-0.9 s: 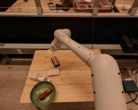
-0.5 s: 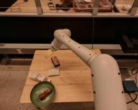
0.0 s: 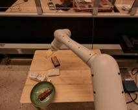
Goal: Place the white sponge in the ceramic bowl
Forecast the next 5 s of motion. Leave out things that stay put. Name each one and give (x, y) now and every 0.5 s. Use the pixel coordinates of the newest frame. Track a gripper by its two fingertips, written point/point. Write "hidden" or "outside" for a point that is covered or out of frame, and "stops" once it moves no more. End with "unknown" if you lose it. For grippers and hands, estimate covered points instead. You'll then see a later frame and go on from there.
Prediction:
robot's right gripper: (55, 50)/(47, 58) (55, 50)/(47, 58) (55, 50)/(47, 58) (55, 52)/(48, 61) (54, 64)/(49, 75) (54, 68)/(49, 80) (56, 67)/(52, 79) (58, 67)/(54, 79) (57, 66)/(54, 77) (56, 67)/(54, 76) (55, 70)/(54, 73)

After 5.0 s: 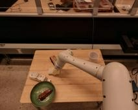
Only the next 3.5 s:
white sponge: (54, 72) (55, 68) (47, 74) (44, 78) (43, 83) (42, 88) (42, 90) (42, 92)
robot's right gripper: (55, 70)/(54, 73) (57, 67)/(56, 70) (50, 71)/(49, 73) (45, 78)/(44, 81) (43, 87)/(43, 90) (44, 84)/(43, 92) (44, 81)/(43, 95) (43, 81)/(42, 96)

